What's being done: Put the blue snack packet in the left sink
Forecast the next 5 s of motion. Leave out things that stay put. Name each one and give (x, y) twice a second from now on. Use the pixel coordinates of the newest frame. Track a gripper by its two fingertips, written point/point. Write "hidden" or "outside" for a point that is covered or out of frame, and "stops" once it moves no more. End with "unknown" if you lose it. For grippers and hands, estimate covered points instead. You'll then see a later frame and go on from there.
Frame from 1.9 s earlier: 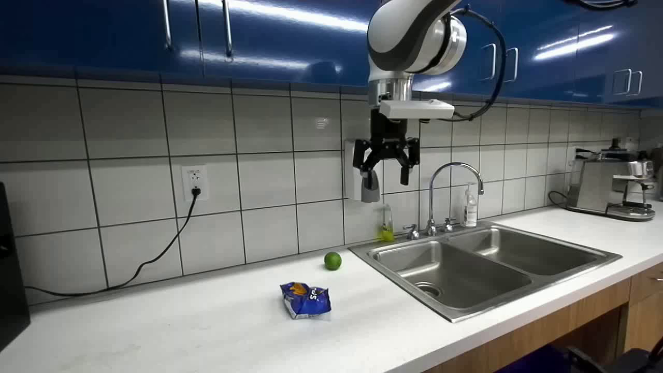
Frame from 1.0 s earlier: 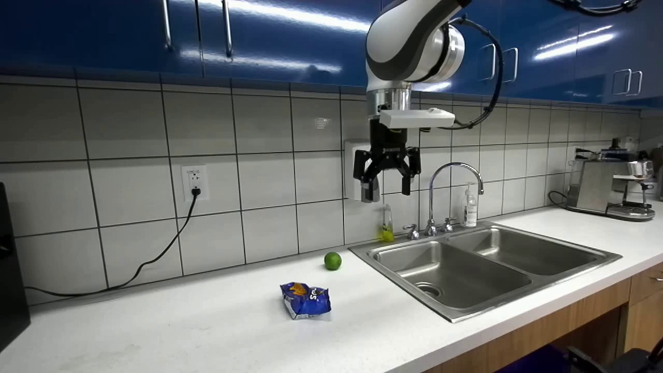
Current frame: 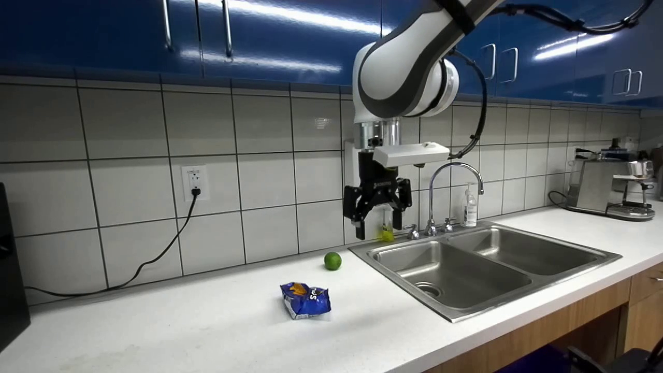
blue snack packet: (306, 300) (306, 300) (306, 300) (306, 300) (306, 300) (306, 300) (308, 300) (313, 298) (316, 297) (315, 289) (317, 268)
gripper: (395, 228)/(363, 237) (368, 252)/(337, 263) (343, 258)/(314, 269) (323, 265)/(295, 277) (317, 270)/(289, 281) (327, 275)/(300, 286) (329, 277)/(303, 289) (325, 284)/(312, 291) (320, 290)/(320, 291) (321, 286)/(321, 286) (318, 260)/(317, 260)

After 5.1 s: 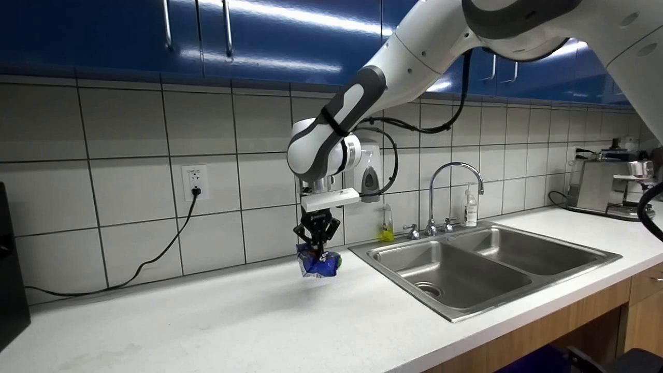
blue snack packet: (318, 261) (346, 258) (374, 255) (402, 252) (427, 250) (443, 250) (449, 252) (451, 255) (453, 263) (454, 273) (456, 283)
gripper: (321, 256)/(320, 256) (348, 252)/(348, 252) (383, 247)/(383, 247) (410, 245)/(410, 245) (426, 245)/(426, 245) (443, 245)/(443, 245) (451, 249)/(451, 249) (451, 249)/(451, 249) (453, 259)/(452, 259) (453, 272)/(453, 272) (455, 279)/(455, 279)

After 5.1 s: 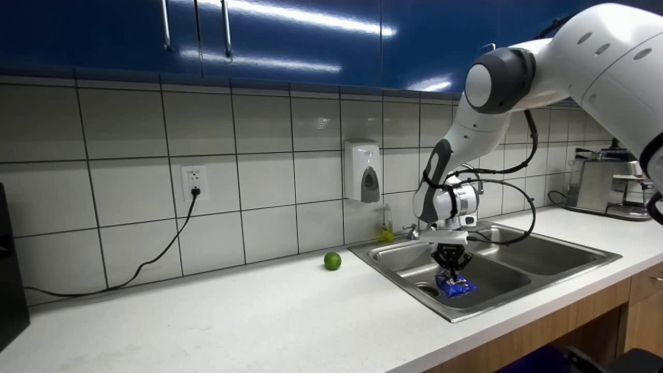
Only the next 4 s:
gripper: (456, 280)/(455, 280) (456, 290)/(456, 290) (457, 293)/(456, 293) (463, 291)/(447, 289) (465, 284)/(439, 281) (461, 274)/(435, 271) (461, 268)/(434, 268) (468, 266)/(441, 269) (484, 266)/(454, 270)

